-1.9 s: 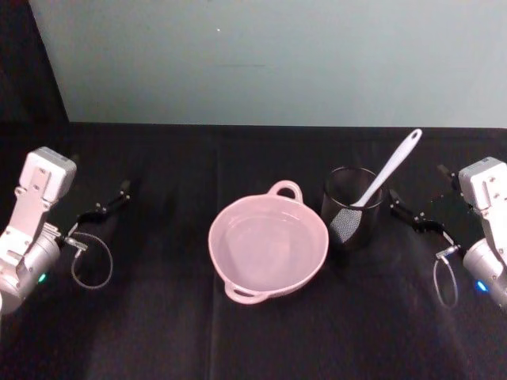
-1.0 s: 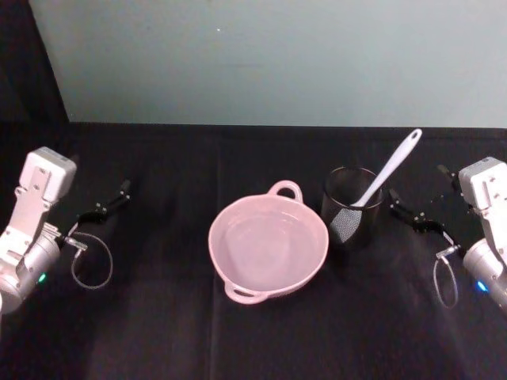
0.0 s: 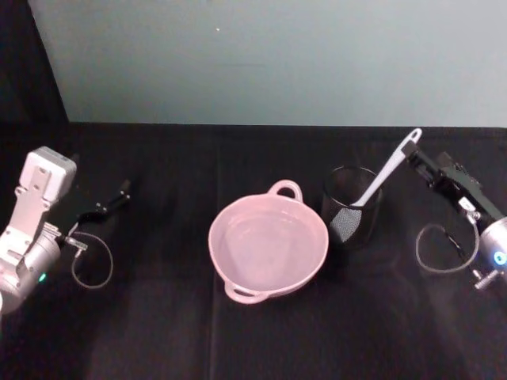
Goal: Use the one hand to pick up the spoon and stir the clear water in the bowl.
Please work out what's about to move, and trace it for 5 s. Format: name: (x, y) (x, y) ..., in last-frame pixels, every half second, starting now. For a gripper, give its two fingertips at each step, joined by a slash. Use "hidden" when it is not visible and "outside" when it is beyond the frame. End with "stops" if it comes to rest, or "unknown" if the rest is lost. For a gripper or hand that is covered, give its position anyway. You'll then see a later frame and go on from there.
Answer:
white silicone spoon: (375, 187) (375, 187) (375, 187) (375, 187) (378, 155) (381, 124) (382, 110) (379, 111) (303, 139) (265, 203) (238, 203)
robot's right gripper: (405, 147)/(438, 157) (394, 132)/(415, 149) (392, 130)/(409, 141) (405, 134)/(411, 138) (405, 119)/(409, 119) (393, 63)/(398, 62) (395, 49)/(400, 46) (395, 49)/(400, 47) (303, 75)/(308, 72) (251, 162)/(255, 158) (226, 152)/(230, 148)

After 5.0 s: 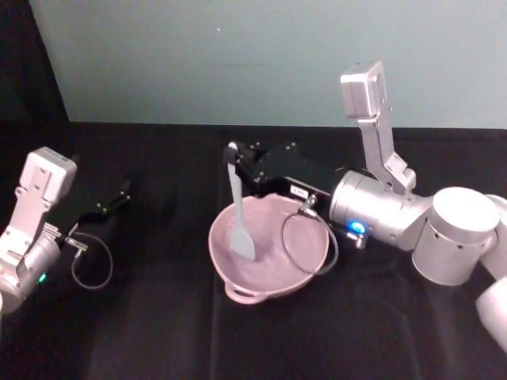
white silicone spoon: (238, 203) (276, 176) (257, 192) (237, 207) (254, 185) (284, 180) (264, 197) (235, 201) (270, 184) (282, 184) (270, 195)
robot's right gripper: (226, 152)/(230, 148) (270, 124)/(274, 121) (272, 145)/(277, 141) (223, 165)/(227, 161) (238, 134)/(243, 131) (283, 126)/(287, 122) (243, 154)/(247, 149) (215, 149)/(219, 145) (263, 124)/(267, 121) (285, 130)/(290, 127) (225, 160)/(229, 156)

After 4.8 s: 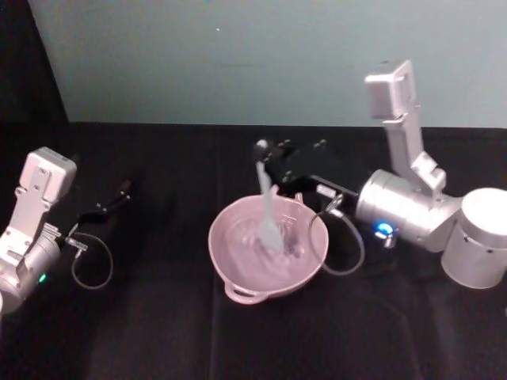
white silicone spoon: (268, 199) (274, 190) (280, 181) (284, 176) (270, 191) (233, 202) (259, 185) (271, 186) (268, 194) (224, 203) (244, 181)
robot's right gripper: (255, 151)/(259, 148) (210, 158)/(214, 153) (243, 128)/(248, 125) (283, 123)/(287, 120) (255, 146)/(259, 142) (208, 153)/(213, 149) (244, 131)/(248, 128) (281, 124)/(285, 120) (247, 153)/(252, 149) (205, 157)/(209, 152) (232, 126)/(237, 122)

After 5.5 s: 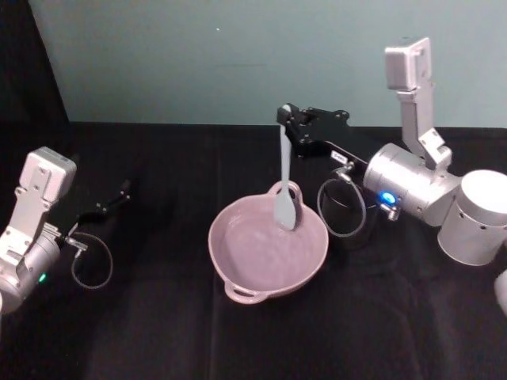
white silicone spoon: (285, 170) (284, 184) (227, 211) (237, 188) (284, 171) (274, 173) (247, 180) (232, 169) (271, 98) (334, 72) (368, 108)
robot's right gripper: (280, 115)/(285, 112) (271, 135)/(275, 132) (210, 160)/(215, 156) (222, 134)/(227, 131) (287, 112)/(291, 110) (277, 134)/(281, 131) (206, 158)/(211, 153) (219, 116)/(224, 112) (270, 24)/(276, 20) outside (384, 48)/(390, 46)

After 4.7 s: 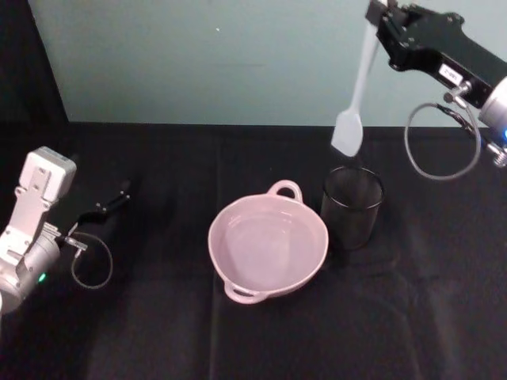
white silicone spoon: (361, 80) (373, 127) (371, 150) (369, 161) (367, 173) (367, 182) (372, 184) stops
robot's right gripper: (373, 12)/(379, 9) (385, 63)/(390, 62) (386, 89)/(391, 88) (389, 109)/(394, 108) (392, 119)/(396, 120) (392, 124)/(402, 127) (411, 139)/(439, 144) (413, 184)/(457, 170) (423, 175)/(470, 155) (414, 189)/(459, 172) (415, 189)/(459, 172)

